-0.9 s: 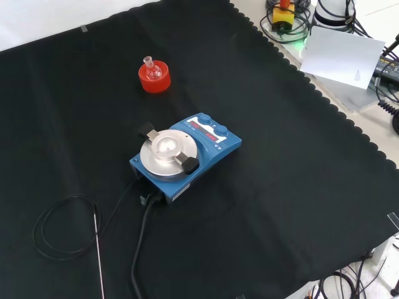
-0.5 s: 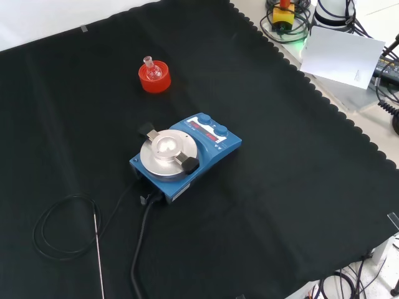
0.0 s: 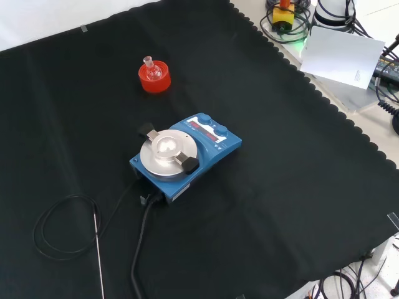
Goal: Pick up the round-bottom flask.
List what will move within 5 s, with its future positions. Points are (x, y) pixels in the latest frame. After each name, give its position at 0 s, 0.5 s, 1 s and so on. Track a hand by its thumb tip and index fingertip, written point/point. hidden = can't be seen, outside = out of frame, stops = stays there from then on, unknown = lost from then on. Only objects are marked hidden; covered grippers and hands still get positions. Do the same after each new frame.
white five-fingered robot hand: outside outside outside (160, 21)/(130, 14) (157, 33)/(128, 26) (154, 48)/(125, 42) (156, 53)/(128, 49) (158, 58)/(131, 55) (160, 63)/(133, 61) (159, 65)/(137, 63) (157, 65)/(139, 63)

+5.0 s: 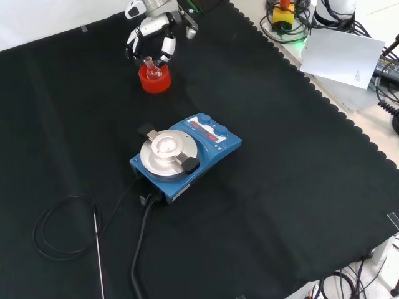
white five-fingered robot hand: (157, 65)/(139, 63) (157, 65)/(142, 62) (158, 65)/(141, 61) (161, 64)/(139, 61) (163, 64)/(136, 60) (164, 68)/(134, 64) (161, 69)/(133, 65) (157, 70)/(133, 66) stops

